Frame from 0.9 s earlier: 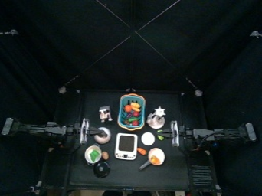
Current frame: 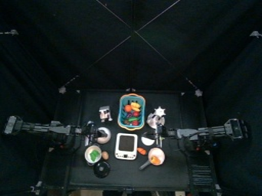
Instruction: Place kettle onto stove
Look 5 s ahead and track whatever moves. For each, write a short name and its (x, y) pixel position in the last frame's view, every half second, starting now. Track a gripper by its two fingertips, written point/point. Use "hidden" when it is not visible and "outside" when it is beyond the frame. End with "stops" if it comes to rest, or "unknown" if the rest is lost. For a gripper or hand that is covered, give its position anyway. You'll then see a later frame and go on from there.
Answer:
pink toy kettle: (102, 135) (102, 135) (102, 135) (102, 135) (102, 136) (102, 136) (104, 136) (109, 140) (119, 141) (124, 143) (126, 144)
robot's left gripper: (104, 137)/(104, 137) (102, 131)/(101, 138) (103, 128)/(101, 138) (103, 128)/(102, 137) (103, 129)/(101, 138) (103, 130)/(102, 137) (104, 130)/(103, 136) (108, 133)/(107, 140) (117, 134)/(116, 141) (124, 136)/(123, 143) (128, 138)/(127, 145)
robot's right gripper: (144, 135)/(144, 135) (145, 136)/(145, 136) (145, 136)/(145, 136) (146, 136)/(146, 136) (146, 136)/(146, 136) (146, 136)/(146, 136) (146, 136)/(146, 136) (146, 136)/(146, 136) (147, 136)/(147, 136) (149, 136)/(149, 136) (151, 136)/(151, 136)

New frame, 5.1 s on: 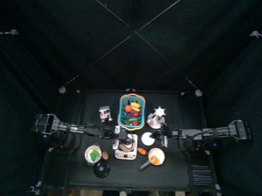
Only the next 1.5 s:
robot's left gripper: (129, 138)/(127, 145) (128, 137)/(126, 147) (126, 134)/(124, 144) (119, 130)/(119, 140)
robot's right gripper: (151, 136)/(151, 136) (151, 136)/(151, 135) (151, 136)/(151, 135) (145, 138)/(145, 138)

